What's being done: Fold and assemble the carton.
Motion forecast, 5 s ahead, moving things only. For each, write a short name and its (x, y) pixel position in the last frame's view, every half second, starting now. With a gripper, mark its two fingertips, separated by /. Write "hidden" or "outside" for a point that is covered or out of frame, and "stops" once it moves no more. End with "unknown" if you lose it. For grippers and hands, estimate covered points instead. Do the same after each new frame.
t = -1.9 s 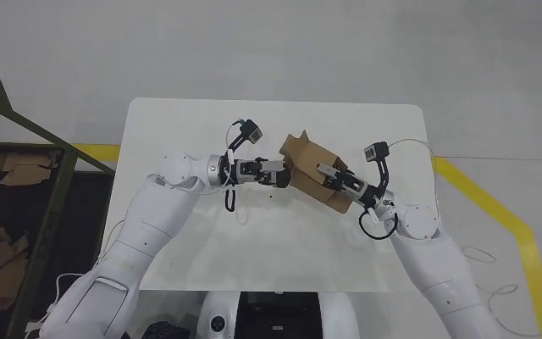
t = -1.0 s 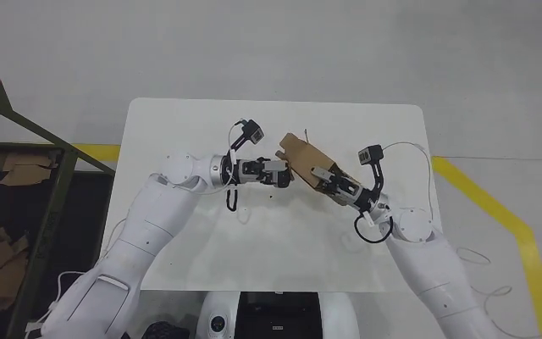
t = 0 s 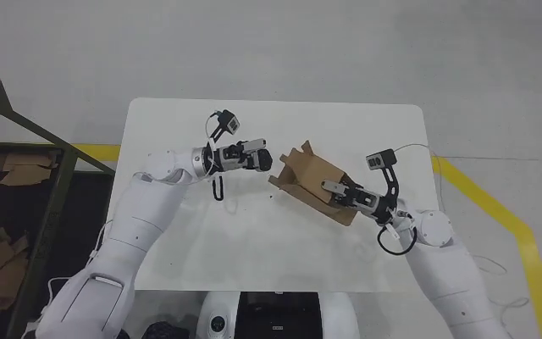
brown cardboard carton: (314, 182) (311, 182) (310, 186) (308, 190) (309, 184) (327, 169) (313, 178) (309, 182) (306, 191) (302, 202) (296, 207)
robot's left gripper: (271, 159)/(264, 142) (284, 170)/(274, 150) (289, 175)/(278, 156) (291, 177)/(283, 159) (290, 175)/(281, 158) (287, 176)/(276, 159) (288, 173)/(277, 158) (289, 175)/(278, 159) (287, 171)/(276, 154) (273, 147)/(256, 128) (283, 157)/(271, 138)
robot's right gripper: (322, 183)/(321, 183) (317, 184)/(317, 184) (312, 187)/(312, 187) (309, 193)/(308, 193) (312, 188)/(312, 188) (328, 169)/(328, 169) (314, 180)/(314, 180) (308, 186)/(308, 186) (309, 186)/(309, 186) (305, 205)/(305, 205) (294, 213)/(294, 213)

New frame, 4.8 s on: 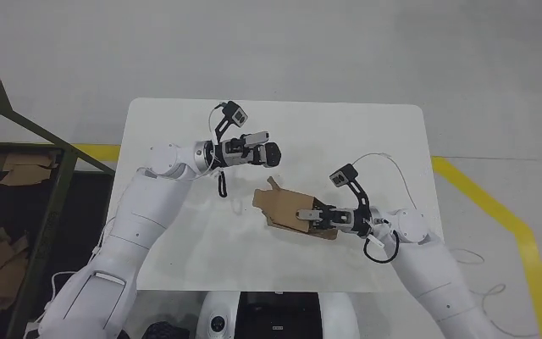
brown cardboard carton: (293, 211) (301, 200) (305, 194) (308, 191) (313, 188) (315, 189) (318, 195) (318, 201) (316, 205) stops
robot's left gripper: (280, 154)/(266, 135) (286, 163)/(274, 144) (291, 170)/(278, 152) (287, 166)/(274, 148) (282, 166)/(279, 157) (282, 172)/(289, 172) (282, 174)/(290, 170) (285, 178)/(291, 174) (289, 186)/(295, 186) (289, 189)/(295, 191) (291, 191)/(298, 193)
robot's right gripper: (296, 214)/(296, 214) (305, 198)/(305, 198) (306, 193)/(305, 194) (309, 190)/(309, 190) (316, 186)/(316, 186) (316, 187)/(316, 187) (319, 196)/(319, 197) (323, 199)/(322, 199) (322, 204)/(322, 204) (320, 201)/(320, 201) (317, 206)/(317, 206)

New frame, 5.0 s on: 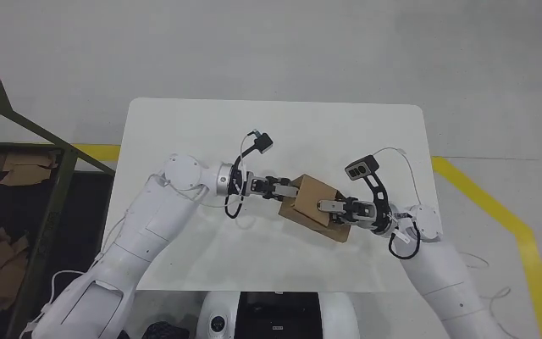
brown cardboard carton: (313, 207) (317, 205) (321, 203) (325, 202) (327, 200) (327, 198) (325, 199) (321, 202) (319, 205) (319, 207) (320, 209)
robot's left gripper: (291, 191)/(298, 193) (292, 191)/(299, 194) (279, 163)/(281, 169) (279, 146)/(281, 187) (294, 150)/(299, 206) (293, 150)/(296, 208) (297, 158)/(297, 217) (303, 168)/(297, 227) (306, 172)/(299, 230) (308, 179)/(302, 225) (308, 184)/(304, 224)
robot's right gripper: (317, 206)/(317, 206) (318, 205)/(317, 205) (321, 202)/(320, 202) (321, 198)/(321, 198) (322, 194)/(322, 195) (320, 195)/(320, 195) (318, 194)/(318, 194) (312, 202)/(311, 202) (309, 203)/(309, 203) stops

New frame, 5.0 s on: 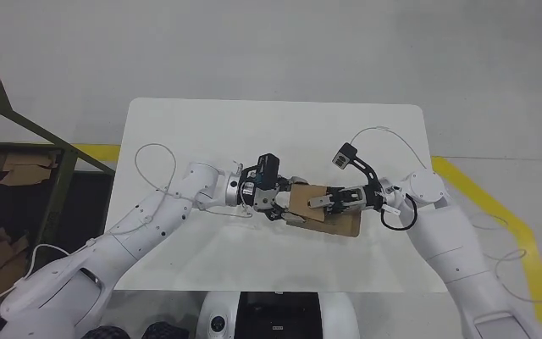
brown cardboard carton: (320, 209) (315, 204) (313, 200) (317, 201) (321, 203) stops
robot's left gripper: (308, 184)/(304, 224) (304, 181)/(301, 218) (300, 174)/(297, 212) (304, 174)/(301, 213) (309, 176)/(305, 217) stops
robot's right gripper: (308, 204)/(307, 204) (313, 200)/(309, 205) (321, 193)/(321, 194) (311, 197)/(311, 198) (304, 198)/(304, 198) (296, 202)/(296, 203) (297, 198)/(297, 198) (298, 196)/(298, 196) (302, 198)/(302, 198) (299, 201)/(298, 201) (292, 205)/(292, 205)

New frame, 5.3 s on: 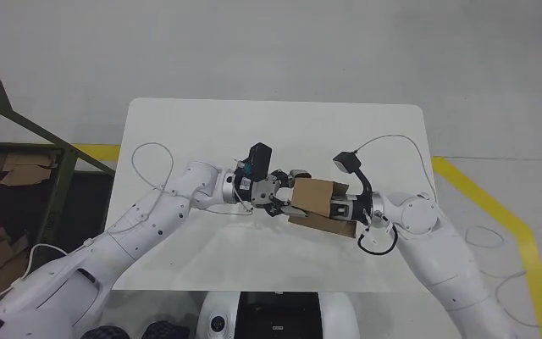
brown cardboard carton: (321, 205) (315, 200) (307, 192) (304, 186) (306, 191) (307, 194) (308, 196) (307, 193) (305, 187) (304, 182) (305, 182)
robot's left gripper: (311, 176)/(307, 216) (305, 175)/(302, 212) (292, 168)/(293, 203) (286, 161)/(289, 197) (290, 167)/(292, 204) (291, 167)/(292, 204) (292, 171)/(292, 208) (291, 170)/(292, 206) (286, 164)/(288, 200) (284, 160)/(287, 195) (288, 163)/(292, 196)
robot's right gripper: (293, 204)/(293, 204) (308, 194)/(308, 194) (338, 183)/(337, 183) (329, 206)/(329, 206) (314, 199)/(314, 199) (323, 186)/(323, 186) (329, 170)/(329, 170) (330, 171)/(330, 171) (348, 179)/(348, 179) (323, 185)/(323, 185) (318, 185)/(318, 185)

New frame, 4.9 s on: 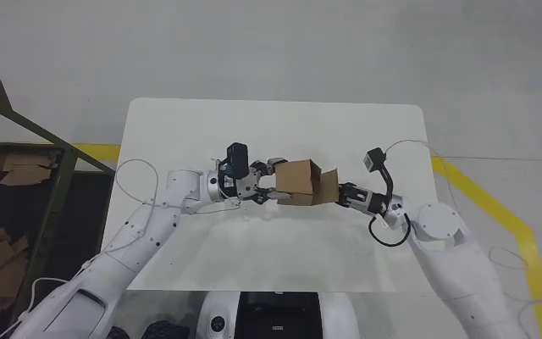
robot's left gripper: (288, 163)/(291, 196) (291, 167)/(294, 198) (291, 171)/(293, 202) (294, 173)/(295, 204) stops

